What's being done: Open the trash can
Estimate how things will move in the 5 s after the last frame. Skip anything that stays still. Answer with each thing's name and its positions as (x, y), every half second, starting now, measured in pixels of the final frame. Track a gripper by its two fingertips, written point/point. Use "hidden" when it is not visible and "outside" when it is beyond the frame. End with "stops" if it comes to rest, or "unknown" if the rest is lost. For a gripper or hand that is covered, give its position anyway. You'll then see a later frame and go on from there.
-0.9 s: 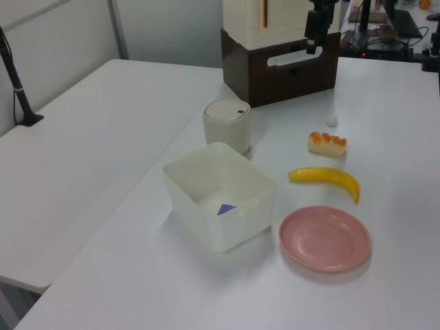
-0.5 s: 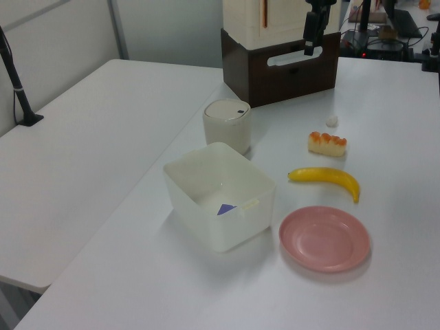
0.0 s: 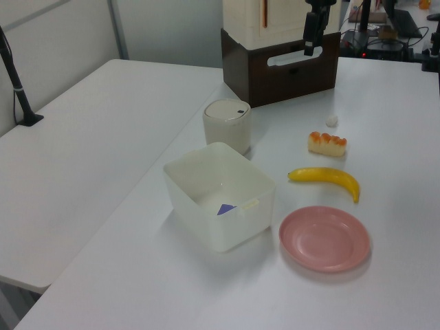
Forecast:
gripper: (317, 46)/(308, 55) (316, 46)/(308, 56) (316, 46)/(308, 56) (316, 46)/(308, 56) (316, 46)/(308, 56) (315, 50)/(308, 59) (311, 60)/(310, 61) (296, 85)/(295, 85) (279, 90)/(279, 91) (258, 96)/(258, 96) (247, 101)/(247, 101)

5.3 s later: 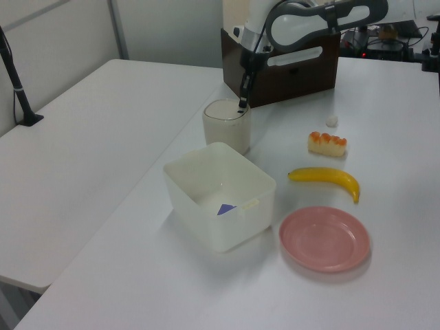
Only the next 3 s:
gripper: (243, 106)/(243, 106) (239, 107)/(239, 107) (239, 103)/(239, 103) (248, 74)/(246, 78) (271, 63)/(265, 74) (301, 45)/(295, 55) (312, 40)/(302, 50)

